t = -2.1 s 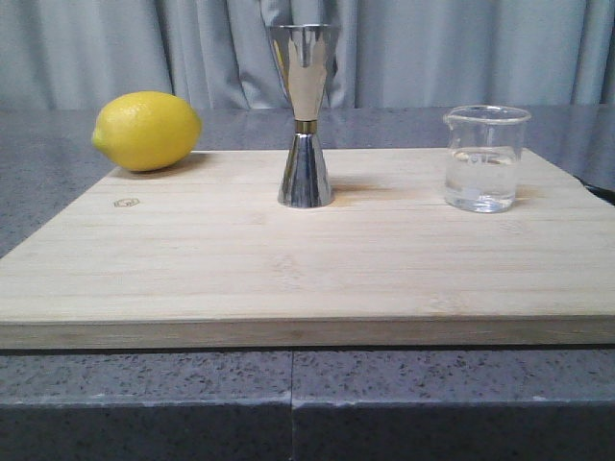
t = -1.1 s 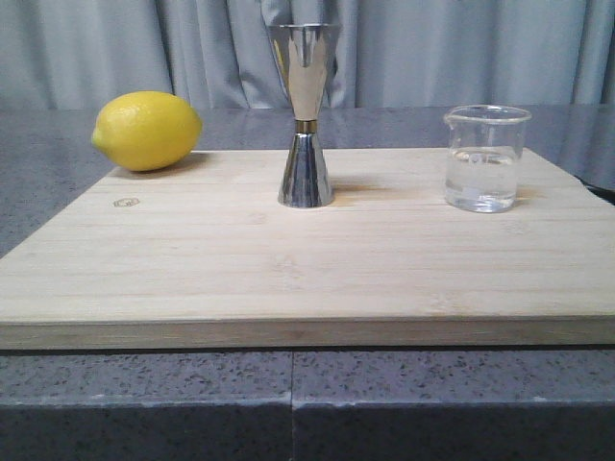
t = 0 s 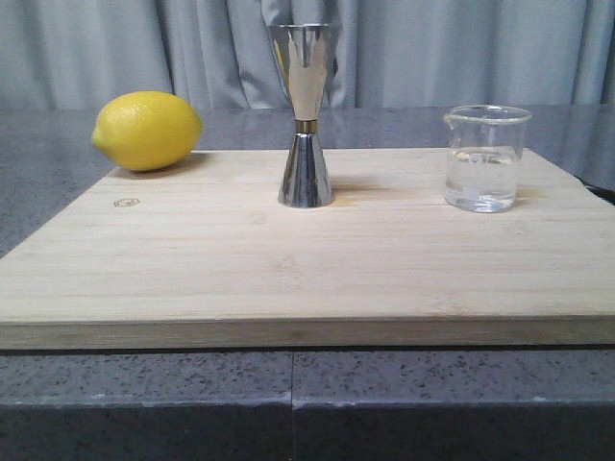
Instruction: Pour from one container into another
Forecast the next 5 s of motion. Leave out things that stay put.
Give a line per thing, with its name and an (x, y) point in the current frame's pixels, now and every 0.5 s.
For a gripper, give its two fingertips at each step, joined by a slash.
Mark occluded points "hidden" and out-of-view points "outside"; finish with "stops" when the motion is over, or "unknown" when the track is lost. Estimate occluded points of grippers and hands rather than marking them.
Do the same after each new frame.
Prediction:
robot's left gripper: outside outside outside outside outside outside outside (155, 62)/(163, 52) (262, 88)/(273, 90) (328, 135)/(342, 142) (331, 142)/(340, 147)

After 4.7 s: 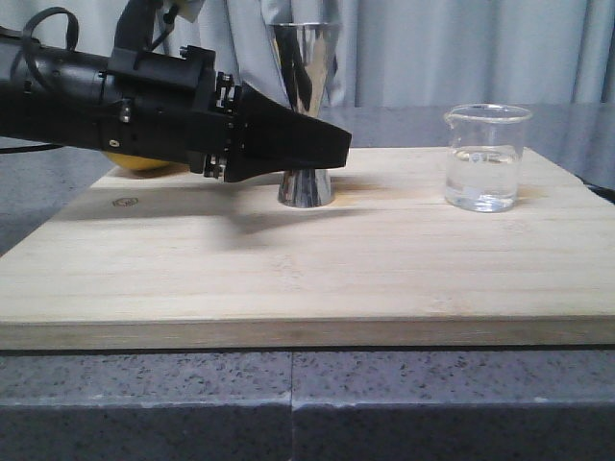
steel double-cone jigger: (305, 115) (306, 116) (306, 114) (306, 90) (294, 100) (291, 102) (287, 105) (283, 108) (296, 109) (324, 113) (324, 113)
robot's left gripper: (329, 142)/(342, 148) (331, 142)/(339, 146) (332, 141)/(338, 143) (338, 114)/(343, 117) (339, 115)/(344, 119) (339, 115)/(344, 119) (339, 115)/(344, 119) (327, 122)/(331, 125) (337, 127)/(342, 131) (351, 130)/(357, 135) (353, 129)/(357, 133)

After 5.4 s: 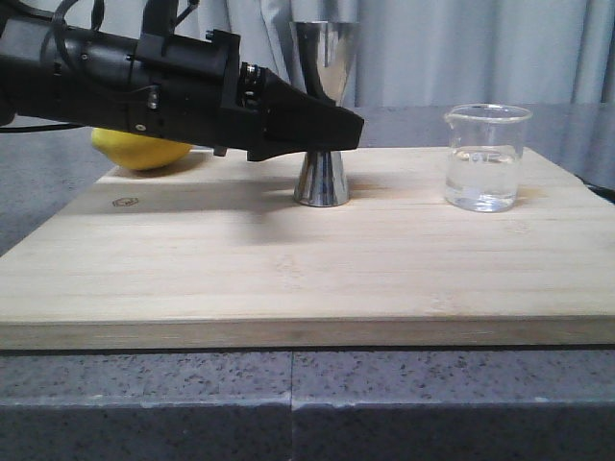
small clear glass beaker: (485, 158) (485, 158) (485, 158) (485, 158) (485, 158) (485, 158) (489, 157) (493, 143) (480, 104) (460, 53) (441, 12)
robot's right gripper: outside outside (576, 5)/outside (516, 115)/(605, 100) (460, 160)/(540, 143) (431, 179)/(507, 163) (443, 177)/(490, 167) (445, 173)/(488, 164) (414, 122)/(455, 111) (398, 68)/(435, 49) (401, 45)/(433, 17)

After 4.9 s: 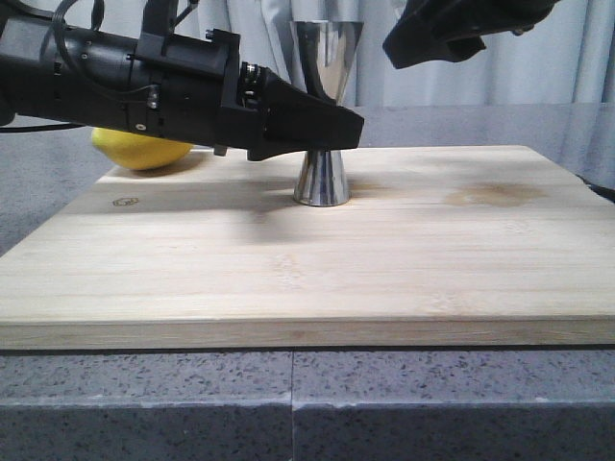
small clear glass beaker: (443, 12) (433, 10) (424, 7) (413, 1) (411, 0) hidden hidden hidden hidden hidden hidden
robot's right gripper: (403, 46)/(436, 20) (393, 44)/(420, 9) (392, 38)/outside (387, 25)/outside (387, 27)/outside (385, 21)/outside (386, 16)/outside (376, 8)/outside (377, 5)/outside (380, 2)/outside (385, 0)/outside

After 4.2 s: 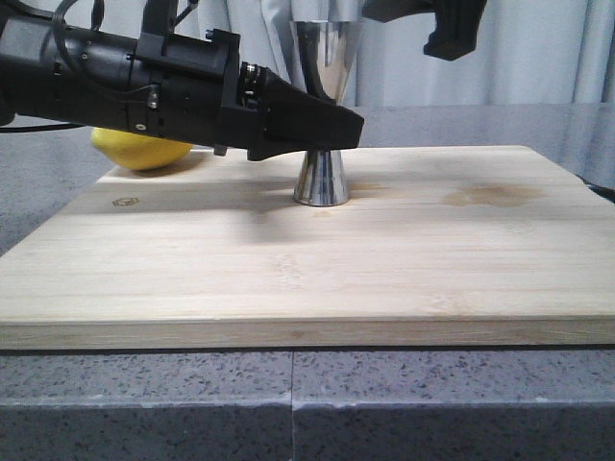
small clear glass beaker: hidden hidden hidden hidden hidden hidden (517, 65) (529, 107) (525, 136) (525, 146) (525, 146)
robot's right gripper: (378, 4)/outside (384, 2)/outside outside outside (383, 3)/outside (443, 30)/(480, 10) (464, 97)/(502, 89) (481, 127)/(517, 119) (482, 161)/(516, 151) (474, 159)/(523, 144) (506, 29)/(565, 16)

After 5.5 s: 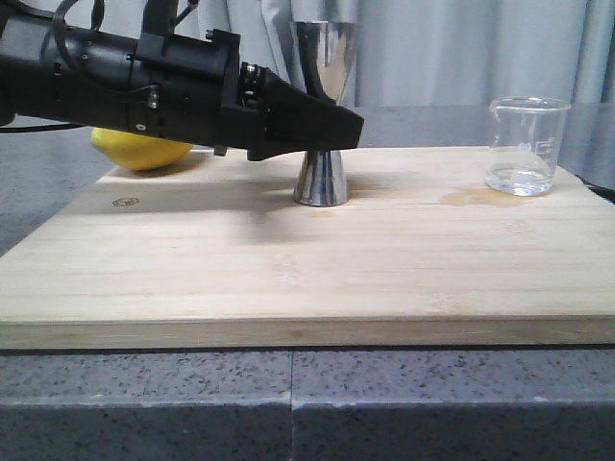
robot's left gripper: (353, 128)/(357, 131) (353, 128)/(357, 131) (353, 128)/(357, 131) (353, 128)/(357, 132) (353, 128)/(357, 132) (353, 128)/(357, 132) (352, 126)/(359, 132) (342, 108)/(357, 116) (269, 90)/(277, 96) outside outside

